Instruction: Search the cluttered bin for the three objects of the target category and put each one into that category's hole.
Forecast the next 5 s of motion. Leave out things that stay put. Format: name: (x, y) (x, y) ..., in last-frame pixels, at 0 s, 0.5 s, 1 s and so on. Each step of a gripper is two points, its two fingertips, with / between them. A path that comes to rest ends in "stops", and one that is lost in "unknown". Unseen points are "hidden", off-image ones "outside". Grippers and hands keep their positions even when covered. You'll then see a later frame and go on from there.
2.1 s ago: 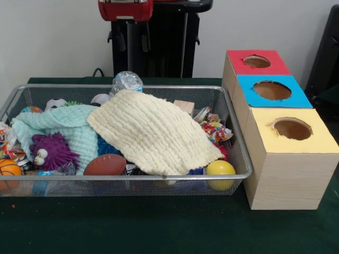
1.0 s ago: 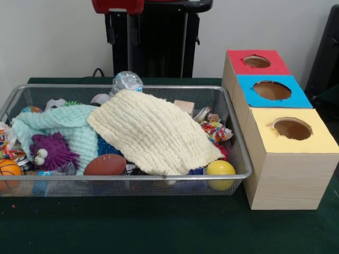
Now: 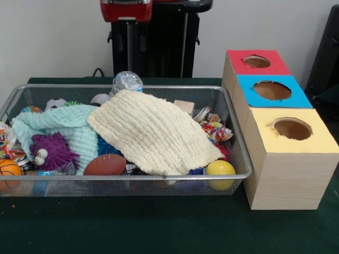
gripper: (138, 50)/(120, 50) (156, 60)/(138, 62) (164, 71)/(147, 74) (156, 77)/(139, 79) (143, 80)/(125, 82) (141, 81)/(124, 82) (143, 81)/(126, 82) (153, 73)/(137, 75) (163, 74)/(146, 76) (166, 75)/(149, 77) (163, 74)/(146, 76)

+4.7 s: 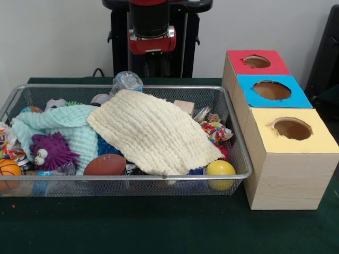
crumpled clear plastic bottle: (126, 86) (126, 86) (126, 86) (126, 86) (126, 86) (127, 88) (130, 89) (131, 88) (133, 87) (144, 93) (150, 96)
gripper: (164, 75)/(148, 76) (162, 74)/(145, 75) (159, 73)/(142, 74) (144, 72)/(127, 73) (138, 71)/(121, 72) (136, 72)/(119, 74) (139, 76)/(123, 78) (139, 75)/(123, 77) (141, 73)/(126, 76) (146, 74)/(131, 78) (148, 74)/(133, 78)

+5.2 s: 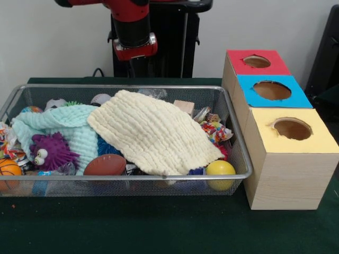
gripper: (149, 75)/(134, 78) (150, 73)/(135, 76) (155, 70)/(140, 74) (161, 68)/(146, 71) (158, 68)/(144, 71) (159, 71)/(144, 74) (165, 75)/(152, 78) (165, 75)/(152, 78) (165, 75)/(152, 78) (167, 73)/(154, 76) (168, 66)/(155, 68)

